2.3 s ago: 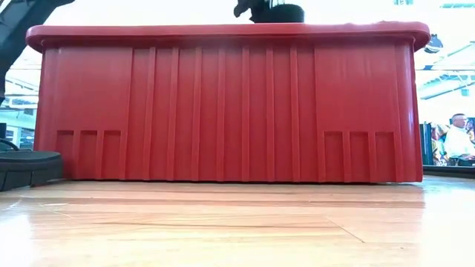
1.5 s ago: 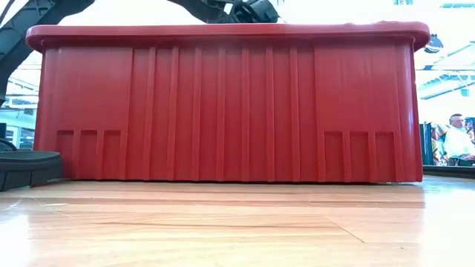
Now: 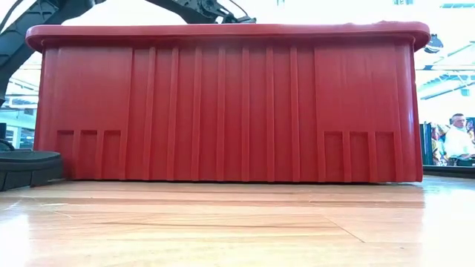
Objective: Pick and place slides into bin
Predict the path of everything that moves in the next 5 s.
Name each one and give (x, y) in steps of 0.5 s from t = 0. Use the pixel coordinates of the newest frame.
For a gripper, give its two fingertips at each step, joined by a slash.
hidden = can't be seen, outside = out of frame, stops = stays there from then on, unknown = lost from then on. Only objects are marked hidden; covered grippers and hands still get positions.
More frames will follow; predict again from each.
left gripper: (241, 104)/(252, 104) (230, 120)/(241, 120) (223, 133)/(236, 133) (216, 133)/(243, 133) (209, 135)/(243, 135) (208, 135)/(242, 135) outside outside outside outside outside

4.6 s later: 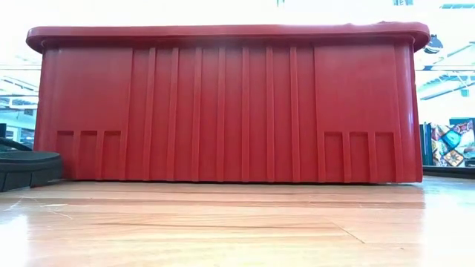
black slide sandal: (27, 170) (27, 170) (27, 170) (27, 170) (27, 170) (27, 170) (27, 170) (44, 146) (96, 75) (148, 4) (179, 16)
right gripper: outside outside outside outside (295, 2)/(298, 1) (293, 6)/(296, 4) (296, 7)/(298, 4) (297, 11)/(299, 9) (298, 16)/(300, 13) (300, 20)/(302, 17) (300, 22)/(302, 19)

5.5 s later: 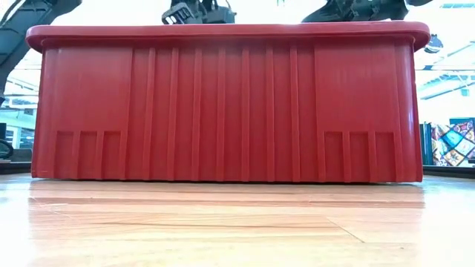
left gripper: (196, 37)/(207, 36) (197, 64)/(208, 63) (204, 100)/(215, 100) (208, 125)/(225, 125) (208, 132)/(235, 132) (207, 113)/(237, 113) (197, 76)/(225, 76) (187, 43)/(209, 43) outside outside outside
right gripper: (301, 23)/(303, 21) (301, 23)/(303, 21) (301, 23)/(303, 21) (300, 23)/(303, 21) (300, 24)/(302, 22) (300, 24)/(302, 22) (300, 25)/(302, 23) (303, 26)/(305, 23) (307, 21)/(309, 19) (303, 10)/(305, 7) (302, 5)/(304, 3)

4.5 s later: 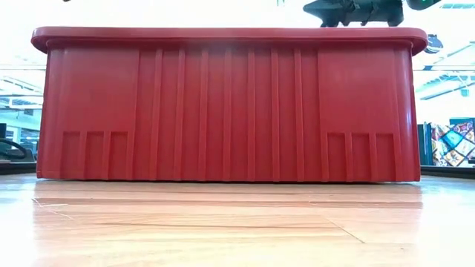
black slide sandal: hidden hidden hidden hidden hidden hidden hidden (161, 20) (171, 28) hidden hidden
left gripper: outside outside outside outside outside outside outside outside (153, 24)/(164, 23) (139, 61)/(151, 61) (153, 96)/(164, 96)
right gripper: (303, 10)/(305, 7) (302, 5)/(304, 3) (303, 6)/(305, 4) (303, 4)/(305, 2) (303, 4)/(305, 2) (303, 4)/(305, 2) (303, 4)/(305, 2) (303, 4)/(305, 2) (302, 6)/(304, 4) (299, 13)/(301, 11) (296, 20)/(298, 18)

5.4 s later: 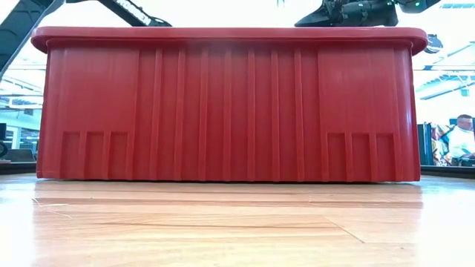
left gripper: (163, 125)/(175, 125) (163, 129)/(176, 129) (160, 128)/(188, 128) (160, 125)/(191, 125) (159, 105)/(190, 105) (151, 80)/(183, 80) outside outside outside outside outside
right gripper: (294, 25)/(296, 23) (294, 25)/(296, 23) (294, 25)/(296, 23) (294, 25)/(296, 23) (294, 25)/(296, 23) (294, 25)/(296, 23) outside (341, 4)/(343, 2) (351, 14)/(353, 11) (354, 19)/(356, 16) (355, 22)/(357, 20)

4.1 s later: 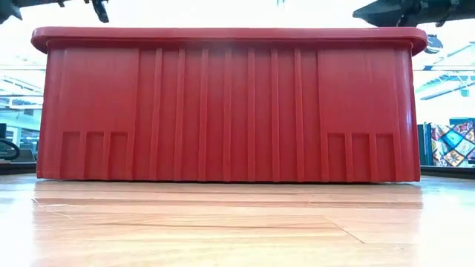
right gripper: (353, 16)/(355, 13) (354, 19)/(356, 17) (356, 23)/(358, 21) (357, 27)/(359, 24) stops

